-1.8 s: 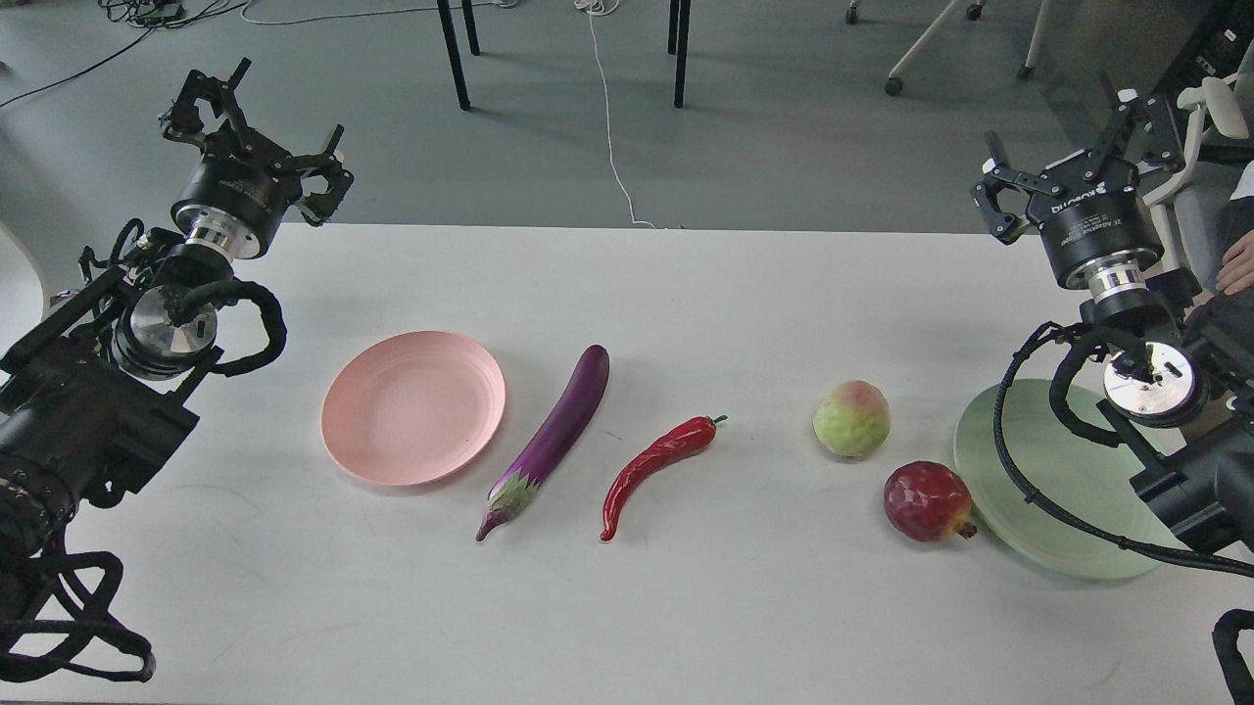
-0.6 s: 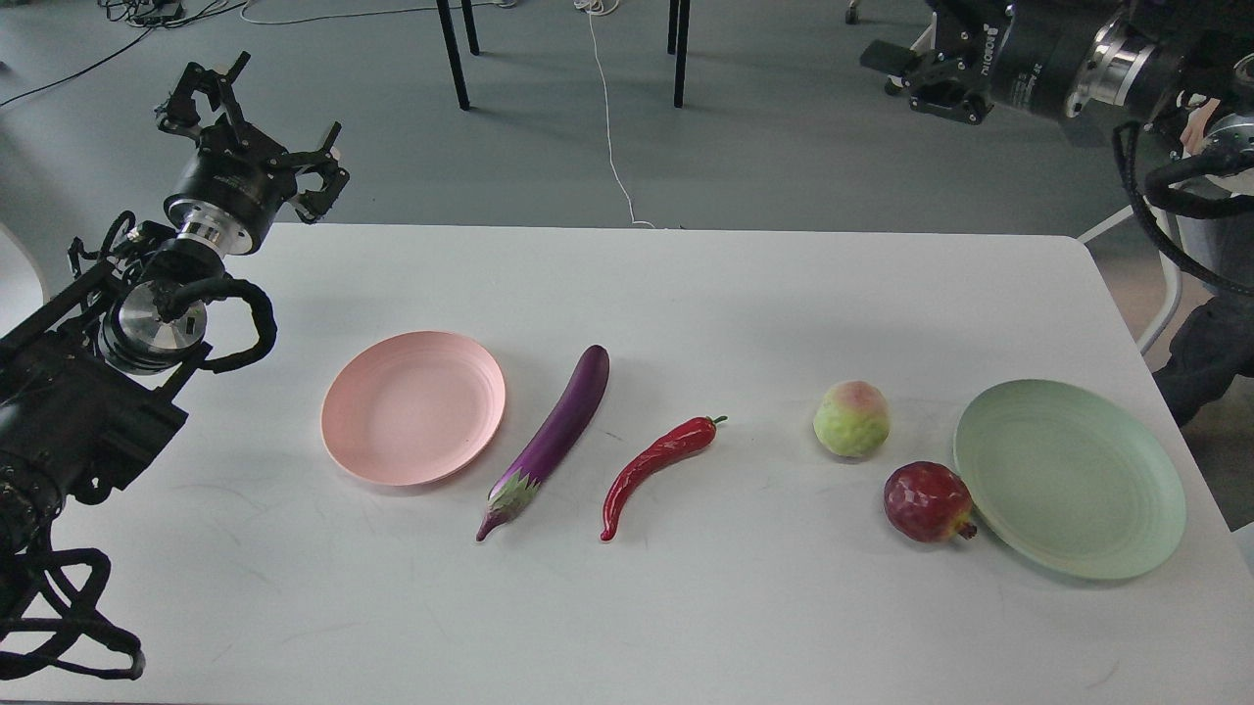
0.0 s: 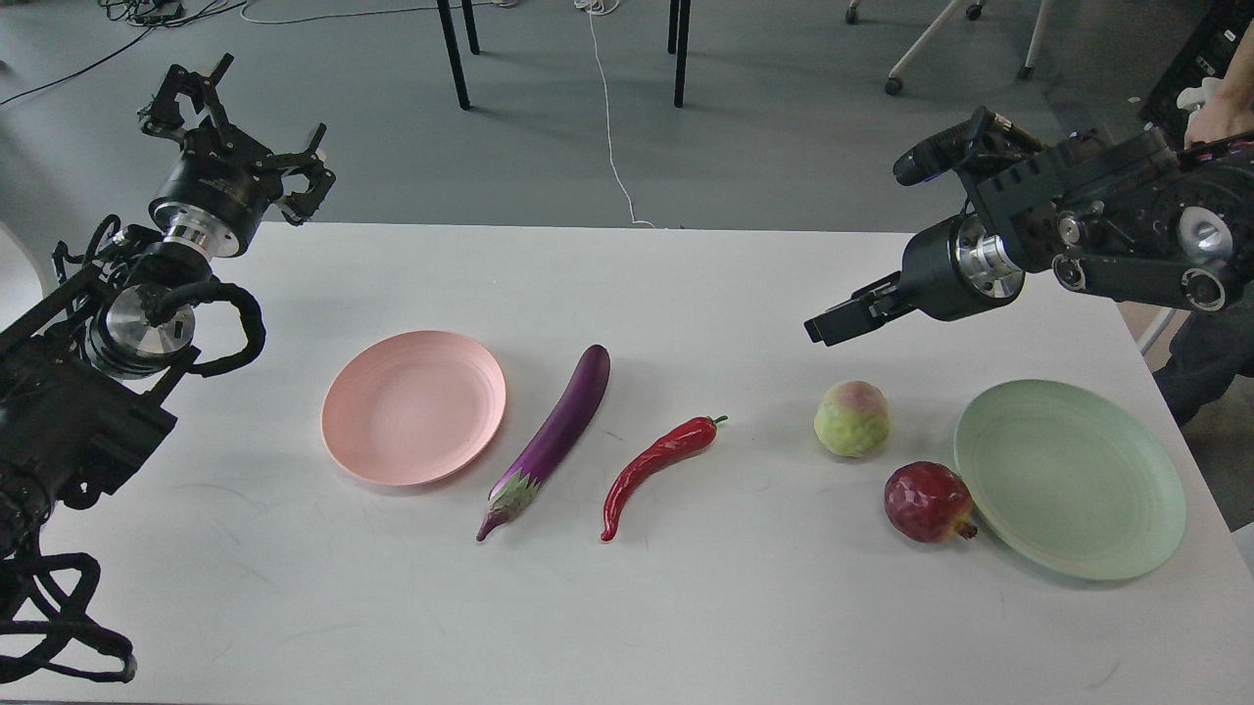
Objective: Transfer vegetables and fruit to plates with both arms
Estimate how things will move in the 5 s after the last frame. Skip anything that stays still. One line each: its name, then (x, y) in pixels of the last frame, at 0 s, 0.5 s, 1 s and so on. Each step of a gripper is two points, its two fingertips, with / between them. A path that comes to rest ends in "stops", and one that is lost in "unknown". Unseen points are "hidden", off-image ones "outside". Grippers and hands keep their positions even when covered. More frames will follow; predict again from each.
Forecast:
green-pink peach: (852, 419) (851, 420) (850, 421) (917, 433) (1005, 446) (1086, 458) (1063, 450) (1046, 446) (1046, 446) hidden hidden
robot's right gripper: (813, 337)/(876, 306) (826, 398)/(886, 369) (811, 421)/(861, 396) (815, 387)/(855, 369) (987, 383)/(1033, 381) (1052, 448)/(1117, 444) (1023, 399)/(1090, 396) (881, 409)/(938, 388) (871, 466)/(921, 416) (890, 511)/(939, 461) (893, 531)/(933, 490)

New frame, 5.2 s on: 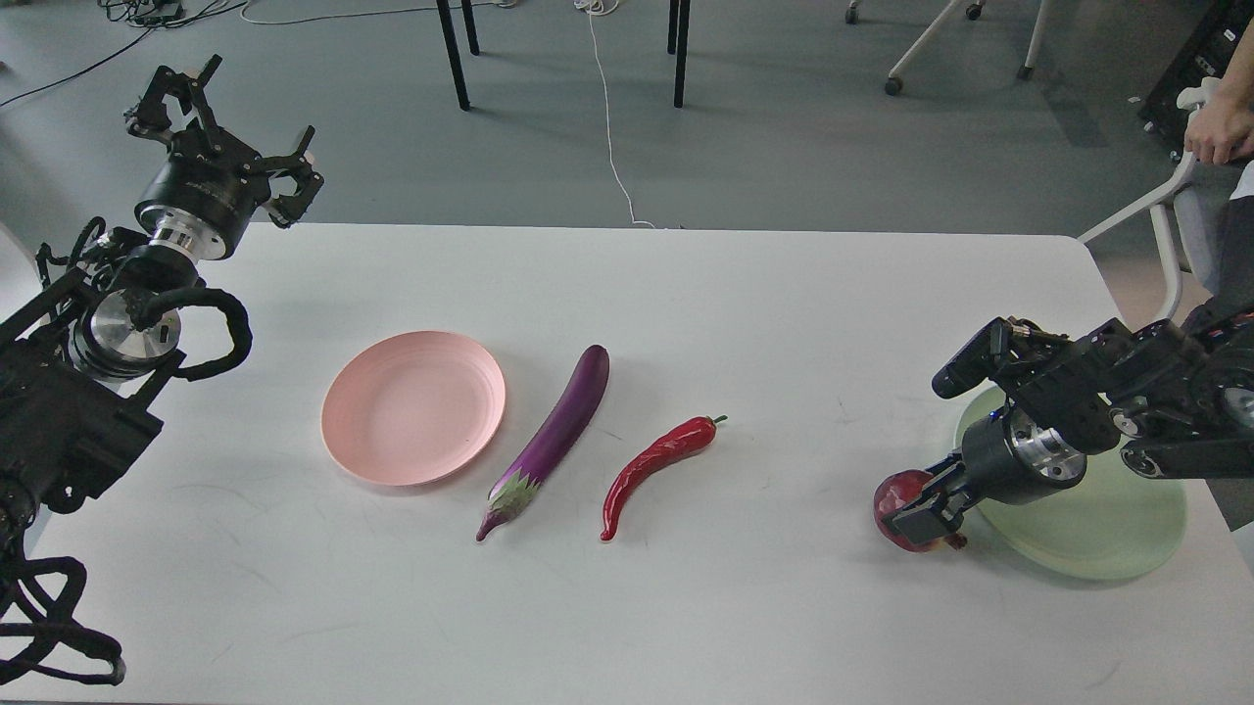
dark red pomegranate: (917, 509) (987, 477) (1092, 516) (1101, 522) (1080, 518) stops
robot's left gripper: (213, 60)/(301, 122) (201, 57)/(291, 120) (209, 60)/(299, 122) (212, 62)/(301, 123) (211, 64)/(299, 126) (292, 53)/(351, 137) (529, 164)/(504, 220) (618, 376)/(565, 332) (626, 430)/(580, 385) (610, 432)/(575, 396) (601, 414)/(559, 372)
robot's right gripper: (888, 527)/(923, 491) (961, 469)/(1001, 434) (1074, 537)/(1119, 505) (1061, 525)/(1121, 485) (967, 440)/(1024, 405) (825, 303)/(878, 302) (873, 137)/(873, 202) (1075, 107)/(989, 172) (1150, 160)/(1049, 214) stops

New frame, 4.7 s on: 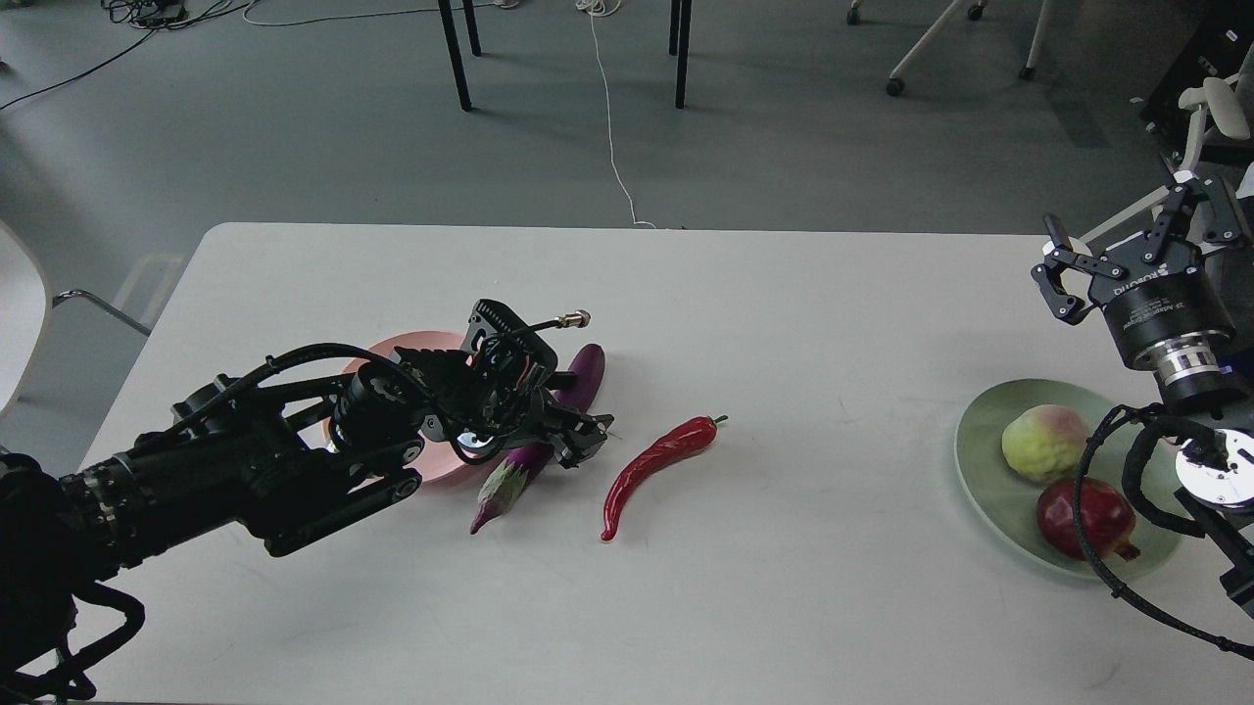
purple eggplant: (545, 435) (548, 435) (550, 433) (519, 395) (436, 376) (397, 409) (416, 414) (409, 415) stops
red chili pepper: (652, 462) (652, 462) (652, 462) (652, 462) (652, 462) (652, 462) (652, 462) (652, 462) (652, 462) (577, 419) (466, 372)
robot's left gripper: (604, 429)/(563, 388) (597, 415)/(555, 373) (584, 423)/(562, 402) (576, 374)/(561, 361) (433, 376)/(414, 365) (430, 387)/(378, 361) (518, 338)/(468, 305) (697, 457)/(658, 405) (682, 467)/(658, 435) (654, 437)/(648, 429) (460, 365)/(450, 355)

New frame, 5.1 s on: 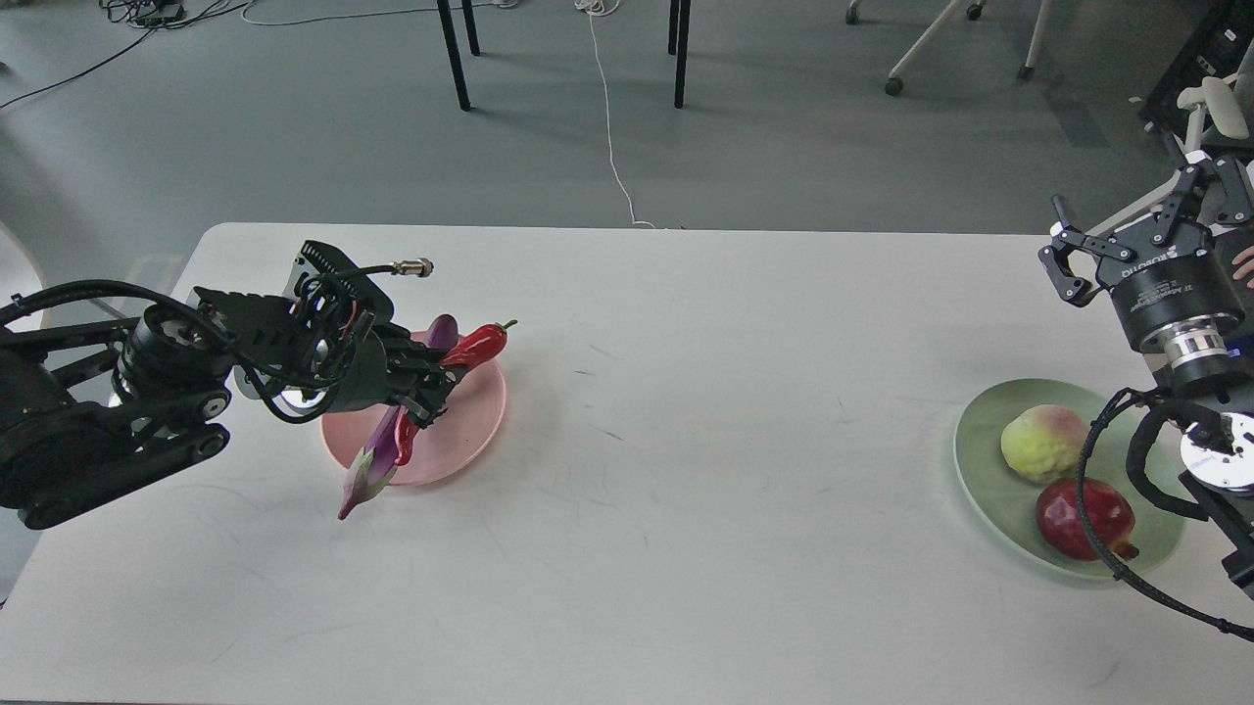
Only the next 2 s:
red chili pepper: (445, 378) (435, 407) (443, 411) (452, 415) (457, 417)
robot's left gripper: (457, 374)/(445, 362) (460, 411)/(418, 373) (472, 273)/(407, 257) (462, 87)/(453, 156) outside/(357, 45)
robot's right gripper: (1168, 135)/(1062, 190) (1178, 126)/(1070, 181) (1207, 110)/(1093, 166) (1240, 67)/(1122, 126) (1220, 70)/(1099, 120)

